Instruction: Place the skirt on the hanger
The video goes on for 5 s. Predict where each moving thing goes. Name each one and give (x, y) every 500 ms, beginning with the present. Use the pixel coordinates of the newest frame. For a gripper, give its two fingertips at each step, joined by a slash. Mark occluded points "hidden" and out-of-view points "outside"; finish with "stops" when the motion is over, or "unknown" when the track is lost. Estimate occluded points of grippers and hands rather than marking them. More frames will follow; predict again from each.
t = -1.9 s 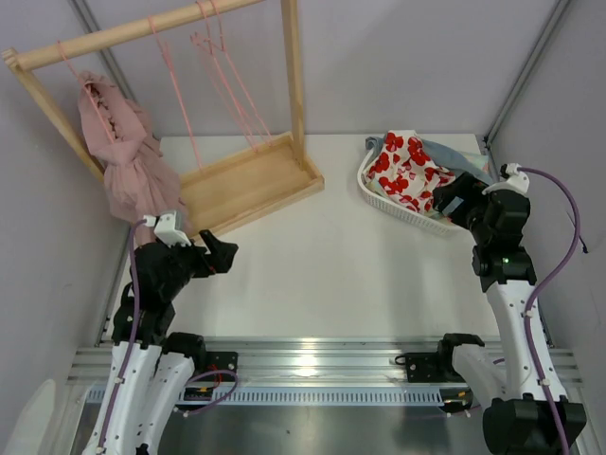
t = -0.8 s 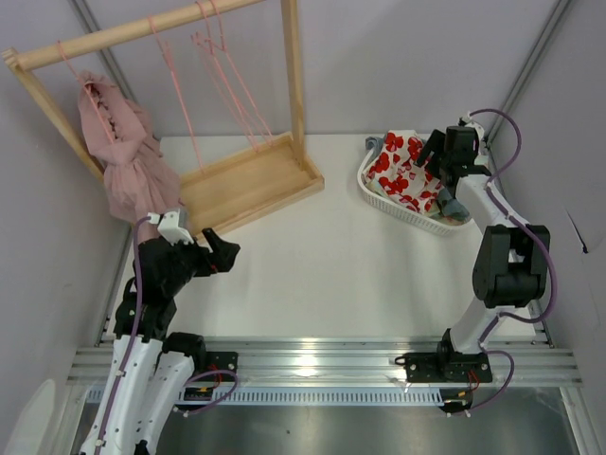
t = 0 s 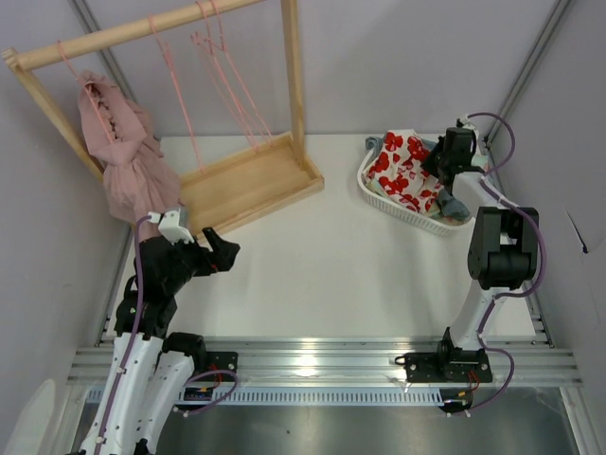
white skirt with red flowers: (407, 173) (406, 124) (342, 156) (328, 259) (325, 282) (325, 282) (325, 282) (325, 282) (323, 281) (315, 275) (305, 271)
robot's left gripper: (209, 249)/(237, 245) (210, 248)/(238, 245) (213, 245)/(240, 247) (214, 244)/(241, 248) (244, 249)/(270, 254) (274, 227)/(303, 231) (284, 218)/(306, 222) (291, 220)/(303, 222) (290, 219)/(290, 219) (279, 201)/(279, 201) (273, 208)/(273, 208)
robot's right gripper: (425, 163)/(425, 163) (419, 88)/(419, 88) (396, 85)/(396, 85) (348, 250)/(350, 250) (350, 210)/(381, 215) (371, 242)/(401, 250) (370, 236)/(399, 246) (371, 235)/(400, 246) (364, 229)/(390, 241) (355, 235)/(373, 243) (345, 253)/(361, 256)

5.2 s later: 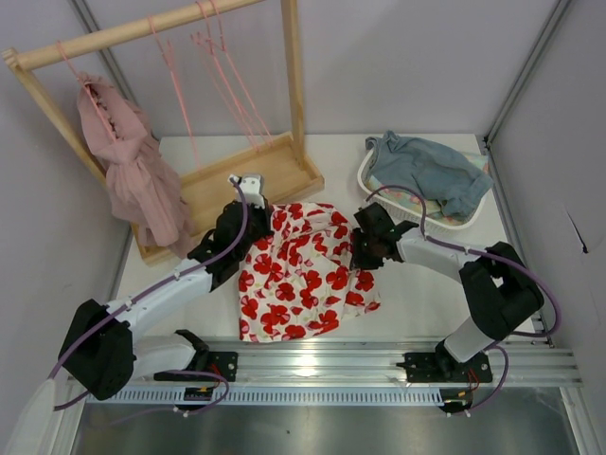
white skirt with red flowers: (302, 274) (308, 281) (309, 280) (309, 280) (308, 280) (308, 280) (314, 286) stops
robot's left gripper: (271, 209)/(271, 209) (262, 212)/(262, 212) (271, 218)/(271, 218) (269, 219)/(269, 219) (270, 221)/(270, 221) (268, 221)/(268, 221) (267, 223)/(267, 223) (271, 223)/(271, 223) (274, 224)/(274, 224) (277, 227)/(277, 227) (277, 222)/(277, 222)
robot's right gripper: (352, 266)/(357, 267) (371, 271)/(373, 271) (365, 270)/(394, 273) (357, 266)/(375, 269) (367, 286)/(384, 290) (379, 285)/(379, 285) (401, 314)/(402, 314) (369, 257)/(398, 266) (357, 216)/(375, 224) (359, 225)/(377, 230) (364, 225)/(364, 225)

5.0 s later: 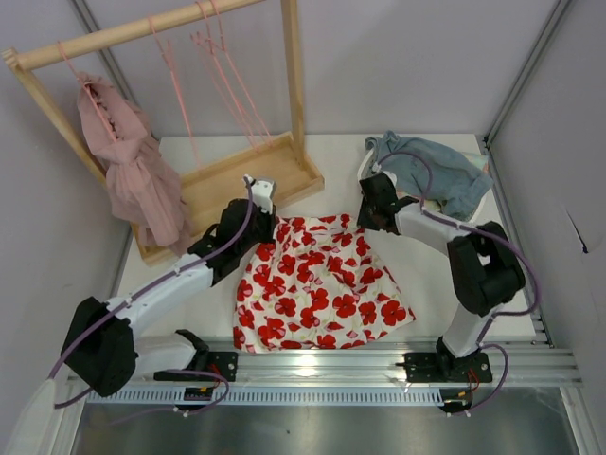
white skirt with red flowers: (315, 288) (308, 270) (303, 259) (304, 271) (304, 270) (310, 251) (347, 191) (426, 204) (424, 230) (420, 228) (417, 230)
robot's left gripper: (276, 220)/(276, 220) (235, 184)/(235, 184) (262, 258)/(262, 258) (268, 265)/(268, 265) (267, 263)/(267, 263) (260, 243)/(260, 243) (218, 168)/(218, 168) (228, 178)/(228, 179) (328, 253)/(349, 271) (355, 270)/(377, 272) (366, 257)/(384, 253)
robot's right gripper: (363, 222)/(363, 222) (373, 181)/(373, 181) (378, 283)/(392, 286) (364, 297)/(383, 298) (363, 308)/(376, 307) (367, 239)/(367, 239) (437, 113)/(437, 113) (431, 142)/(431, 142) (422, 171)/(422, 171) (417, 168)/(417, 168) (416, 169)/(416, 169)

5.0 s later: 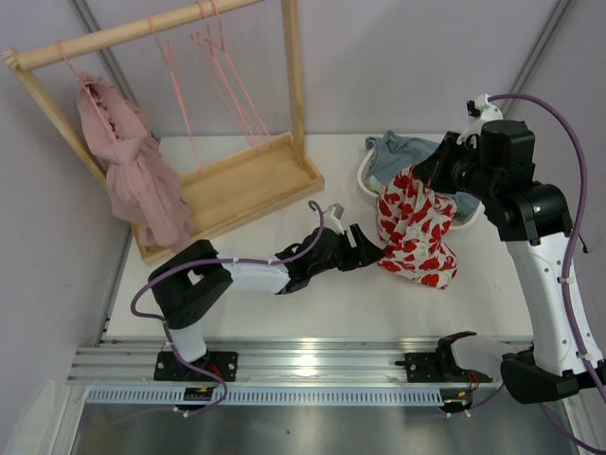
white skirt with red flowers: (417, 230) (417, 230) (417, 230) (416, 230) (407, 227) (372, 218) (323, 213) (319, 224) (313, 245) (318, 227) (318, 200)
robot's left gripper: (366, 257)/(384, 253) (365, 262)/(382, 257) (372, 265)/(387, 261) (377, 265)/(386, 262) (370, 256)/(370, 256) (279, 193)/(279, 193) (228, 181)/(228, 181) (216, 187)/(216, 187) (217, 213)/(217, 213) (243, 176)/(243, 176) (240, 180)/(240, 180)
robot's right gripper: (416, 169)/(416, 169) (416, 169)/(416, 169) (415, 169)/(415, 169) (416, 169)/(416, 169) (420, 169)/(420, 169) (435, 154)/(435, 154) (419, 169)/(419, 169) (418, 179)/(418, 179) (413, 203)/(413, 203) (398, 180)/(398, 180) (397, 174)/(397, 174)

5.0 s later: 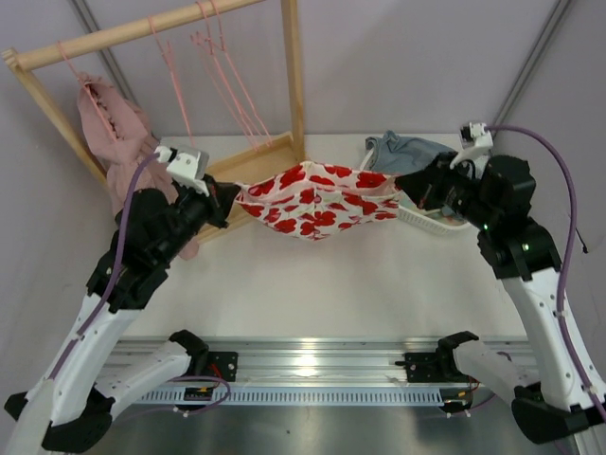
white skirt with red flowers: (318, 198) (316, 271) (318, 209) (320, 206) (312, 264) (305, 301) (306, 301) (311, 299) (323, 295) stops
robot's left gripper: (238, 185)/(238, 185) (240, 243)/(240, 243) (261, 176)/(261, 176) (249, 197)/(249, 197) (242, 259)/(269, 273) (226, 288)/(258, 278) (212, 304)/(238, 287) (219, 303)/(240, 289) (231, 293)/(248, 283) (232, 283)/(249, 273) (235, 280)/(244, 273)
robot's right gripper: (399, 178)/(399, 178) (399, 254)/(399, 254) (391, 164)/(391, 164) (409, 183)/(409, 183) (395, 264)/(425, 267) (364, 261)/(388, 265) (351, 271)/(366, 273) (366, 264)/(376, 267) (376, 260)/(388, 263) (324, 267)/(337, 264) (288, 310)/(304, 301)

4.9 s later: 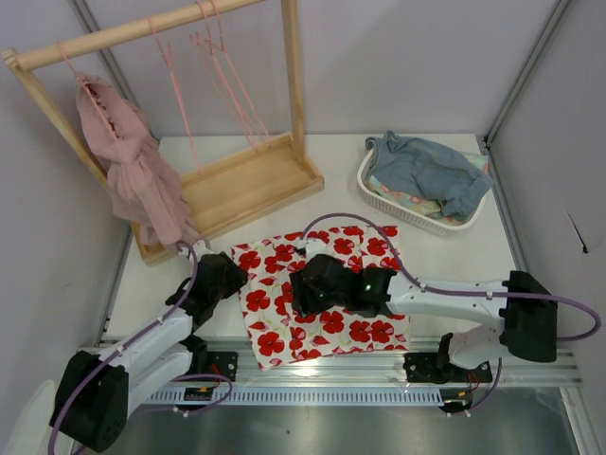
white skirt with red flowers: (323, 295) (323, 295) (322, 296) (319, 297) (323, 295) (337, 293) (351, 294) (363, 293) (372, 293) (378, 292) (378, 292)
robot's left gripper: (235, 280)/(245, 272) (237, 277)/(237, 277) (235, 277)/(235, 277) (232, 276)/(232, 276) (237, 254)/(237, 254) (289, 242)/(289, 242) (346, 235)/(346, 235) (375, 233)/(375, 233) (368, 232)/(399, 235) (315, 250)/(342, 249) (317, 261)/(324, 260)
robot's right gripper: (292, 306)/(307, 299) (267, 342)/(288, 329) (250, 357)/(271, 339) (258, 347)/(259, 346) (264, 338)/(265, 337) (312, 328)/(313, 328) (352, 324)/(352, 324) (389, 316)/(389, 316) (384, 307)/(412, 317) (377, 287)/(408, 296) (366, 282)/(397, 288)

